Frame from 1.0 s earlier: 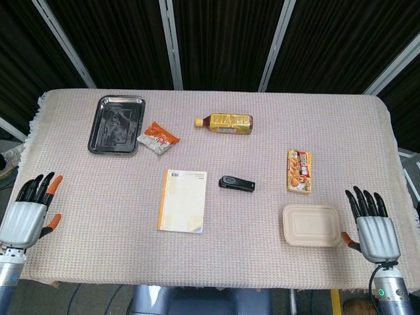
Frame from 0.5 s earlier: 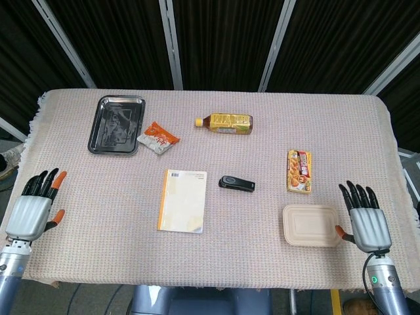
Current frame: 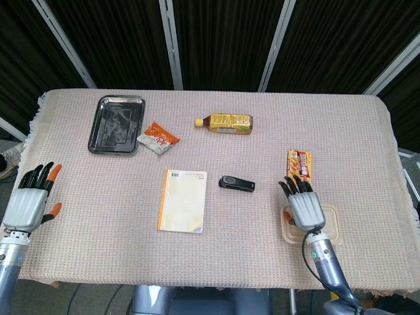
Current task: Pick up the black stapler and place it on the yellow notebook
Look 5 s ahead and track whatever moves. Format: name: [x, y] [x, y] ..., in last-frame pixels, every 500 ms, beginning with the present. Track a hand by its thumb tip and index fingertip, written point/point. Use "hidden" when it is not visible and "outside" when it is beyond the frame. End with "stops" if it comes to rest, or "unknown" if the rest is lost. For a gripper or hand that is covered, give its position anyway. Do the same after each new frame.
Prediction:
black stapler: [237, 184] [237, 184] [237, 184] [237, 184] [237, 184] [237, 185] [230, 190] [208, 199] [183, 204] [179, 207] [179, 206]
left robot hand: [60, 204]/[60, 165] [57, 202]/[57, 164] [55, 201]/[53, 163] [53, 201]/[51, 162] [52, 199]/[50, 161] [51, 197]/[50, 161] [53, 198]/[53, 163] stops
right robot hand: [285, 213]/[280, 183] [262, 205]/[256, 176] [244, 202]/[238, 175] [235, 198]/[229, 173] [233, 194]/[227, 172] [232, 192]/[227, 172] [224, 195]/[219, 178] [201, 206]/[193, 190] [175, 212]/[167, 197] [170, 214]/[161, 198] [173, 212]/[162, 188]

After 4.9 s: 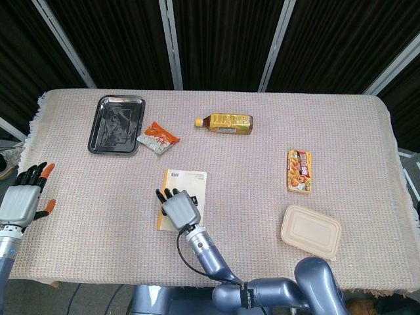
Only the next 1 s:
right robot hand: [169, 214]/[157, 191] [193, 205]/[182, 178] [258, 193]/[253, 159]

